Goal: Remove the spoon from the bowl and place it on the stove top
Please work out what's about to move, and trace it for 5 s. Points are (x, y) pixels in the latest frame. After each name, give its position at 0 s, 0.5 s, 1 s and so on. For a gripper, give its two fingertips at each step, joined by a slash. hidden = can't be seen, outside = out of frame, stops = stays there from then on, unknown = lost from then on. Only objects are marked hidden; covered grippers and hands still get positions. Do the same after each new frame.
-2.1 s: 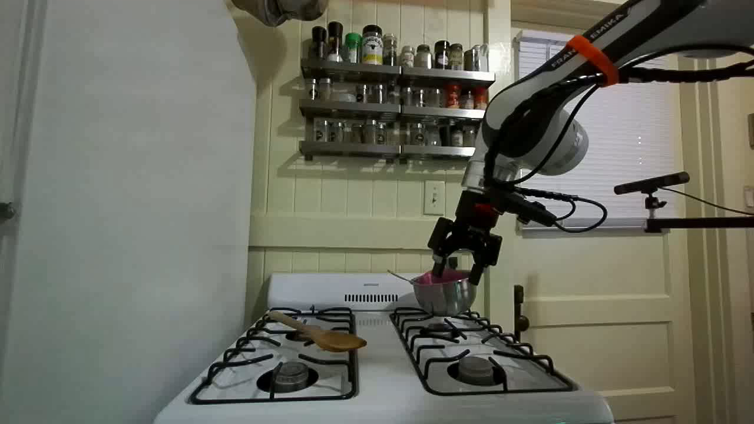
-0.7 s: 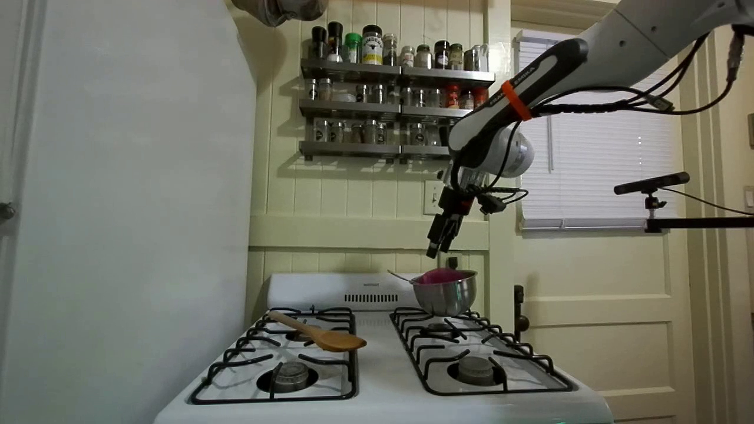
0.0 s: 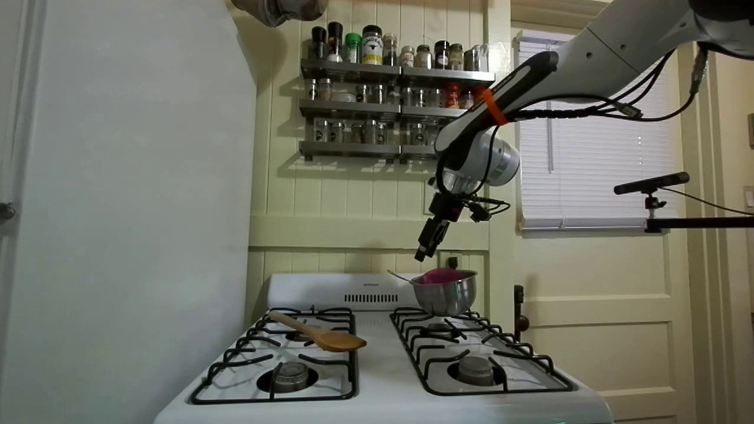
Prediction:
metal spoon: (419, 284) (419, 284) (419, 284) (419, 284) (419, 284) (419, 285) (418, 284) (418, 273) (413, 264) (407, 256) (401, 247)
gripper: (428, 257)/(419, 261) (422, 260)/(414, 265) (417, 266)/(409, 274) (411, 276)/(407, 280) (409, 279)/(406, 284) (407, 282)/(406, 283) (406, 281)/(406, 281) (404, 268)/(404, 268) (404, 259)/(404, 259) (387, 242)/(387, 243) (382, 244)/(382, 245)

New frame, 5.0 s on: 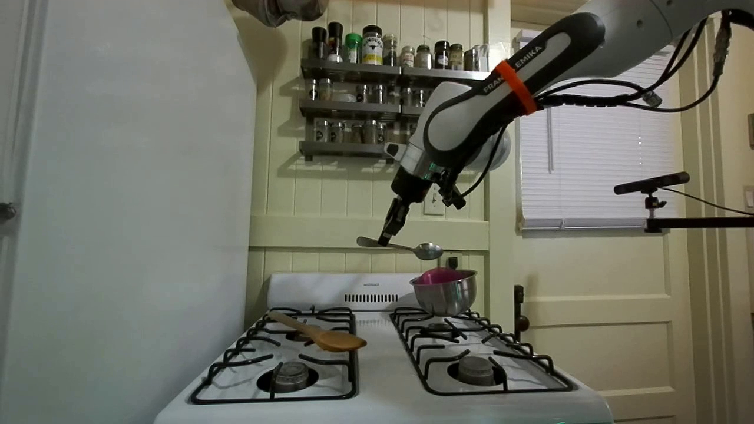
metal spoon: (401, 247) (388, 263) (376, 279) (382, 295) (391, 310) (396, 319) (403, 333) (403, 343) stops
gripper: (382, 244)/(382, 245) (378, 249)/(378, 250) (353, 276)/(353, 277) (362, 295)/(361, 296) (368, 308)/(368, 309) (372, 315)/(372, 316) (379, 331)/(378, 333) (381, 339)/(380, 341) (379, 340)/(379, 341) (376, 339)/(376, 341) (375, 328)/(371, 347)

